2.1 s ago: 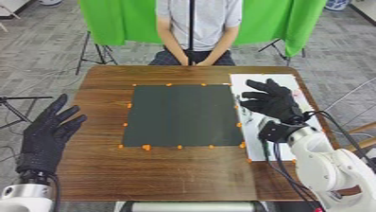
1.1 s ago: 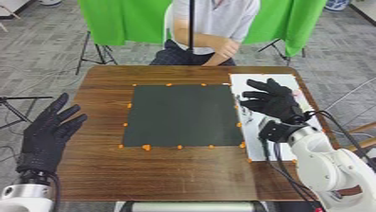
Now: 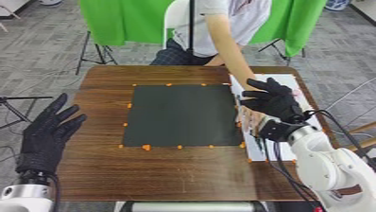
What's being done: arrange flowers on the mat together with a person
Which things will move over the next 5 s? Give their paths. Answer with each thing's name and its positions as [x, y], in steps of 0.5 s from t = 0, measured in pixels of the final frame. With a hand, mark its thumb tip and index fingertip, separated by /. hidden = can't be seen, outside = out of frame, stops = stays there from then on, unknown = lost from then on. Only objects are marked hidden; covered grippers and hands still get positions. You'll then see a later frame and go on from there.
green leafy stem: [257, 136] [183, 127] [150, 128] stops
right black-gloved robot hand: [240, 102]/[242, 94] [240, 103]/[242, 94] [240, 104]/[242, 94] [240, 103]/[242, 94] [240, 102]/[242, 93] [240, 101]/[242, 92] [253, 104]/[254, 92] [283, 108]/[275, 87] [293, 112]/[295, 109] [309, 129]/[320, 125] [310, 145]/[317, 140]
human hand on the left: [259, 121]/[247, 131] [213, 112]/[191, 120] [176, 118]/[157, 124] [172, 119]/[157, 127] [172, 117]/[155, 123] [223, 56]/[221, 62] [199, 57]/[201, 62] [190, 61]/[192, 65] stops
human hand on the right: [204, 64]/[199, 68] [205, 64]/[200, 68] [205, 64]/[200, 68] [205, 64]/[200, 68] [205, 64]/[200, 68] [205, 64]/[199, 68] [197, 61]/[193, 66] stops

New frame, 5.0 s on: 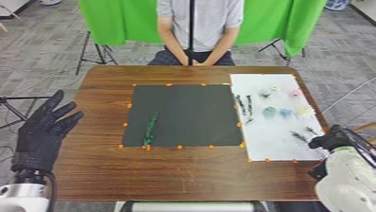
three-branched green sprig: [309, 140] [303, 138] [297, 135] [293, 130] [286, 119] [247, 119] [208, 118] [182, 121] [175, 127] [170, 128] [170, 128]
left black-gloved robot hand: [82, 114]/[75, 104] [82, 114]/[75, 104] [81, 114]/[74, 104] [81, 114]/[74, 104] [81, 113]/[74, 104] [83, 112]/[76, 102] [84, 110]/[77, 100] [85, 109]/[78, 98] stops
right black-gloved robot hand: [310, 145]/[317, 140] [309, 146]/[316, 141] [309, 147]/[314, 142] [309, 145]/[314, 141] [303, 133]/[309, 130] [264, 128]/[270, 124] [225, 123]/[230, 118] [199, 123]/[202, 116] [191, 131]/[191, 120] [184, 136]/[183, 125] [179, 139]/[178, 127]

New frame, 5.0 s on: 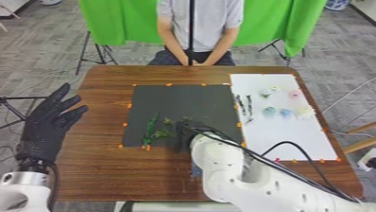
three-branched green sprig: [170, 128] [174, 126] [178, 124] [179, 123] [178, 123] [175, 124] [175, 125] [175, 127] stops
left black-gloved robot hand: [87, 108]/[80, 98] [86, 108]/[79, 98] [85, 108]/[78, 98] [85, 109]/[78, 99] [86, 110]/[78, 100] [84, 109]/[77, 99] [83, 110]/[76, 100] [82, 111]/[75, 101] [82, 113]/[75, 103] [78, 112]/[70, 102] [76, 115]/[68, 105]
right black-gloved robot hand: [179, 139]/[178, 127] [182, 139]/[185, 125] [185, 140]/[191, 122] [190, 132]/[197, 119] [188, 128]/[195, 117] [186, 130]/[189, 119] [186, 124]/[192, 111] [187, 115]/[197, 100] [188, 107]/[203, 90] [233, 102]/[234, 91] [244, 103]/[246, 91]
human hand on the left: [190, 61]/[192, 65] [190, 61]/[192, 65] [190, 61]/[192, 65] [190, 61]/[192, 65] [190, 61]/[192, 65] [190, 61]/[192, 65] [190, 61]/[192, 65] [190, 61]/[192, 65] [190, 61]/[192, 65] [192, 61]/[193, 65] [233, 48]/[232, 56]

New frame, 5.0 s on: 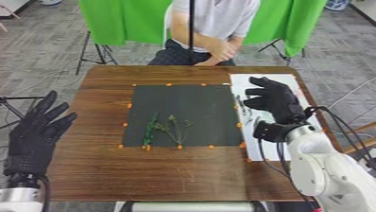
dark forked sprig: [245, 108] [232, 115] [219, 121] [211, 125] stops
right black-gloved robot hand: [244, 103]/[246, 91] [244, 105]/[246, 93] [245, 106]/[246, 95] [245, 108]/[247, 97] [246, 109]/[249, 98] [248, 110]/[251, 99] [252, 111]/[257, 101] [256, 111]/[264, 102] [259, 112]/[269, 104] [258, 113]/[266, 106] [256, 114]/[263, 107]
human hand on the left: [233, 48]/[232, 56] [224, 74]/[222, 80] [215, 99]/[212, 103] [215, 102]/[211, 105] [227, 70]/[225, 75] [233, 46]/[233, 52] [217, 50]/[216, 56] [201, 54]/[200, 61] [188, 57]/[187, 64] [188, 59]/[188, 65] [188, 60]/[189, 66]
human hand on the right: [197, 64]/[193, 67] [199, 64]/[195, 67] [201, 64]/[197, 67] [202, 64]/[197, 67] [200, 64]/[195, 67] [197, 63]/[193, 67] [193, 60]/[188, 65] [188, 58]/[182, 63] [185, 56]/[179, 62] [189, 59]/[184, 64] [193, 63]/[189, 66]

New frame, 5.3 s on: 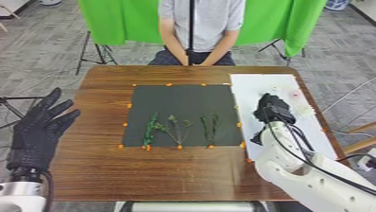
pale teal round flower: hidden hidden [135, 114] [137, 125] stops
left black-gloved robot hand: [79, 112]/[73, 102] [78, 93]/[71, 82] [78, 74]/[69, 62] [84, 75]/[75, 63] [89, 78]/[81, 67] [85, 87]/[78, 76] [77, 99]/[69, 88] [76, 108]/[67, 98] [76, 114]/[68, 105] stops
right black-gloved robot hand: [255, 114]/[261, 108] [194, 115]/[196, 107] [133, 115]/[130, 106] [134, 127]/[132, 117] [133, 127]/[132, 116] [128, 117]/[131, 103] [134, 102]/[142, 87] [197, 94]/[201, 81] [230, 95]/[231, 83] [229, 101]/[230, 90] [229, 101]/[230, 90]
human hand on the left: [189, 61]/[190, 66] [189, 61]/[190, 66] [189, 61]/[190, 66] [189, 61]/[190, 66] [189, 61]/[190, 66] [189, 61]/[191, 66] [191, 61]/[192, 66] [199, 58]/[198, 64] [232, 51]/[232, 57] [274, 84]/[280, 86] [281, 106]/[284, 110]

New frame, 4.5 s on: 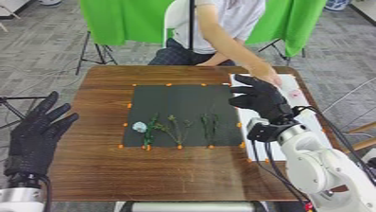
small blue flower: hidden hidden [184, 94] [172, 100] [161, 106] [156, 109] stops
right black-gloved robot hand: [229, 101]/[230, 90] [229, 101]/[230, 90] [229, 101]/[230, 90] [230, 101]/[231, 90] [230, 101]/[231, 90] [238, 102]/[239, 90] [258, 103]/[253, 90] [271, 95]/[284, 86] [285, 105]/[292, 98] [294, 112]/[298, 106] [293, 112]/[298, 107]
human hand on the left: [274, 84]/[280, 86] [281, 106]/[284, 110] [181, 90]/[177, 93] [174, 93]/[165, 94] [168, 96]/[153, 96] [188, 76]/[177, 79] [202, 57]/[200, 63] [189, 60]/[189, 65] stops
human hand on the right: [199, 64]/[194, 68] [200, 64]/[196, 68] [201, 64]/[196, 68] [202, 64]/[197, 68] [202, 64]/[198, 68] [202, 64]/[197, 68] [199, 64]/[195, 67] [194, 60]/[189, 65] [186, 56]/[181, 62] [187, 57]/[182, 62] [195, 63]/[191, 67]

